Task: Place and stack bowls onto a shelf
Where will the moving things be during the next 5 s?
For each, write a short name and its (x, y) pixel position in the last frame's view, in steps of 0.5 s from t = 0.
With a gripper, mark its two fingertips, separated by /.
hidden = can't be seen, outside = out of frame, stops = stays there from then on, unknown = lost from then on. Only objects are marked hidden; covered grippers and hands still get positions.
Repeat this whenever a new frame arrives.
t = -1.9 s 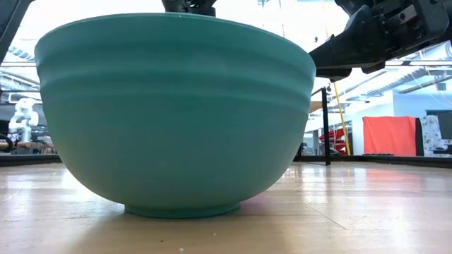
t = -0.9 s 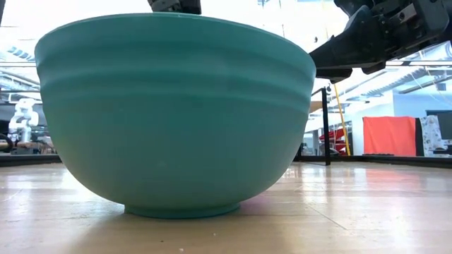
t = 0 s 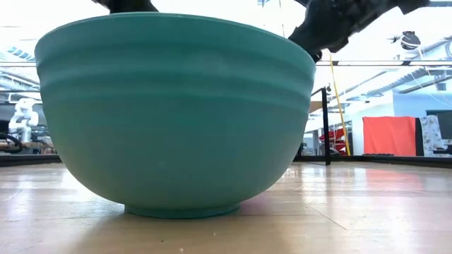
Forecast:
left gripper: (162, 48)/(175, 48) (138, 61)/(150, 59) (127, 69)/(140, 66) stops
right gripper: (267, 62)/(274, 68) (241, 71)/(253, 75) (230, 102)/(247, 104) (239, 145)/(253, 143) (249, 149)/(253, 146) (248, 85)/(252, 83) (251, 54)/(255, 52) (258, 51)/(262, 49) (263, 65)/(266, 64) (264, 76)/(267, 74) (264, 82)/(268, 80)

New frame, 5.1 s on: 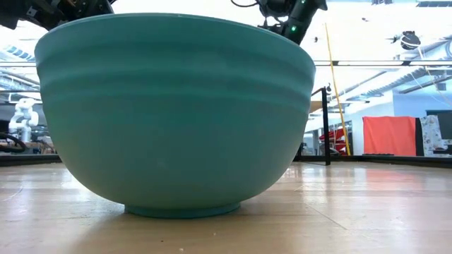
large green bowl: (175, 113) (175, 113) (175, 113) (175, 113) (175, 113) (175, 113) (175, 113) (166, 112) (171, 87) (187, 53) (198, 35)
left gripper: (127, 69)/(140, 66) (127, 69)/(140, 66) (128, 62)/(144, 57) (130, 53)/(149, 46) (131, 48)/(152, 39) outside outside (79, 106)/(102, 96) (102, 105)/(112, 97) (152, 59)/(159, 53) (186, 35)/(191, 31)
right gripper: (264, 83)/(268, 81) (264, 82)/(271, 81) (269, 64)/(275, 63) (275, 41)/(280, 41) (282, 38)/(287, 40) (291, 65)/(298, 69) (297, 81)/(300, 83) (300, 74)/(304, 79) (305, 69)/(308, 75) (306, 67)/(309, 72) (304, 65)/(307, 71)

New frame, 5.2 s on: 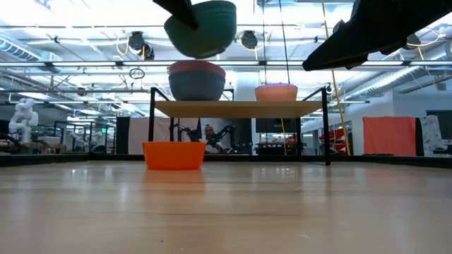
large green bowl: (201, 30) (198, 37) (195, 45) (193, 52) (193, 55) (192, 58) (193, 61) (194, 61) (193, 64) (192, 68) (191, 71)
left gripper: (196, 29)/(199, 26) (194, 36)/(197, 33) (193, 43)/(196, 41) (192, 48)/(194, 46) (192, 47)/(195, 45) (193, 46)/(196, 44) (193, 45)/(196, 43) (193, 46)/(195, 44) (192, 43)/(195, 41) (194, 44)/(196, 42) (195, 46)/(198, 44)

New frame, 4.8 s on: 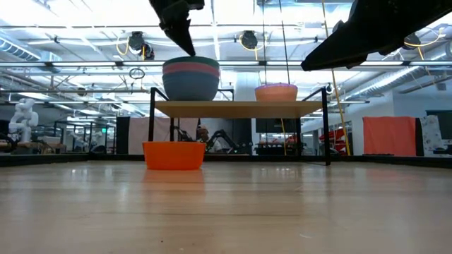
small orange bowl: (174, 155) (174, 155) (174, 155) (174, 155) (174, 155) (174, 155) (174, 155) (174, 155) (176, 154) (185, 154) (195, 133)
left gripper: (193, 56)/(196, 55) (201, 47)/(204, 45) (210, 50)/(212, 47) (201, 26)/(203, 24) (179, 26)/(182, 23) (156, 50)/(160, 46) (134, 77)/(138, 73) (126, 92)/(130, 88) stops
right gripper: (301, 66)/(304, 71) (300, 64)/(304, 69) (299, 62)/(303, 68) (299, 61)/(303, 67) (278, 56)/(281, 61) (231, 50)/(234, 56) (189, 82)/(193, 86) (178, 123)/(182, 126) (186, 143)/(189, 141) (191, 150)/(194, 144) (191, 124)/(195, 121)

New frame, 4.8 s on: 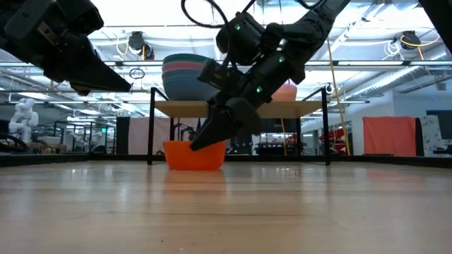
small orange bowl: (194, 155) (197, 102) (228, 59) (253, 48) (264, 63) (268, 73) (273, 83) (274, 84) (276, 86) (276, 89) (276, 92)
right gripper: (190, 148)/(194, 145) (194, 88)/(197, 85) (225, 44)/(228, 41) (246, 35)/(250, 33) (255, 55)/(258, 53) (258, 65)/(262, 63) (262, 75)/(266, 73) (264, 77)/(267, 75) (265, 79)/(268, 77) (265, 80)/(270, 78) (262, 67)/(268, 67)

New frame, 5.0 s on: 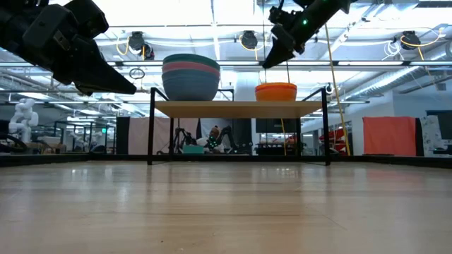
large red bowl: hidden hidden hidden hidden hidden hidden hidden hidden hidden (440, 67) (395, 51)
left gripper: (133, 94)/(136, 90) (133, 94)/(136, 90) (133, 94)/(136, 90) (133, 94)/(136, 90) (133, 94)/(136, 90) (133, 94)/(136, 90) (133, 94)/(136, 90) (133, 94)/(136, 90) (134, 93)/(137, 89) (139, 84)/(142, 79) (150, 71)/(153, 67)
right gripper: (262, 67)/(268, 67) (285, 62)/(290, 64) (347, 34)/(353, 35) (416, 13)/(420, 16) outside outside outside outside outside (413, 67)/(427, 59) (338, 41)/(346, 35)

